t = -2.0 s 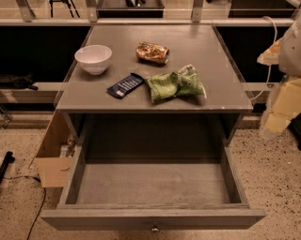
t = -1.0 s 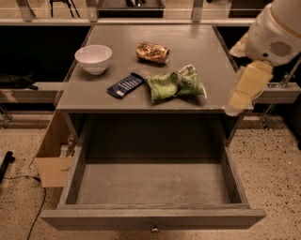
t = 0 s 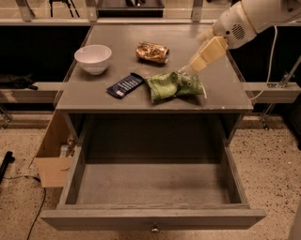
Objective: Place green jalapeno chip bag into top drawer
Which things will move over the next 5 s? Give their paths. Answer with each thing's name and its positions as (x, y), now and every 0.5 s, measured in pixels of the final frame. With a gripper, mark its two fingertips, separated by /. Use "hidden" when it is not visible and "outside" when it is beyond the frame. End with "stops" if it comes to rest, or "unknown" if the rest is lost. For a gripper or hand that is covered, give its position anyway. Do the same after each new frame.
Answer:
robot gripper with yellow fingers: (184, 74)/(194, 40) (185, 75)/(193, 41) (182, 75)/(189, 40) (186, 79)/(193, 46) (190, 83)/(196, 51) (190, 91)/(195, 61) (182, 97)/(186, 68) (179, 93)/(183, 73) (179, 89)/(181, 79) (180, 87)/(181, 81) (182, 86)/(183, 81)

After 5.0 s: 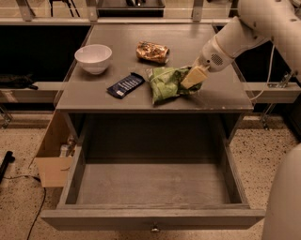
green jalapeno chip bag: (173, 83) (184, 76) (202, 78) (215, 93) (218, 118) (218, 136) (212, 138) (198, 143) (197, 143) (194, 144) (190, 147)
robot gripper with yellow fingers: (182, 86)/(183, 81) (193, 80)/(194, 74) (212, 82)/(213, 76) (225, 98)/(227, 91) (229, 124)/(230, 116) (229, 142)/(231, 134) (223, 143)/(225, 135) (209, 148)/(210, 141) (207, 149)/(208, 142) (203, 151)/(205, 145) (198, 154)/(200, 148)

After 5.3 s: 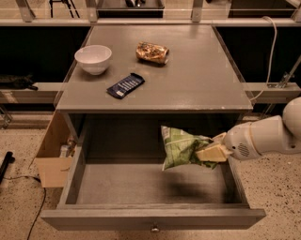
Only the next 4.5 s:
green jalapeno chip bag: (187, 149) (181, 152) (175, 156) (173, 157) (171, 157) (171, 162) (171, 164) (171, 164) (172, 166) (172, 167)
robot gripper with yellow fingers: (195, 156)/(197, 150) (189, 160)/(190, 154) (182, 163)/(183, 157) (180, 164)/(181, 158) (178, 164)/(179, 158) (177, 168)/(178, 163) (176, 170)/(178, 165) (176, 170)/(178, 165) (175, 171)/(178, 162) (174, 173)/(177, 159)

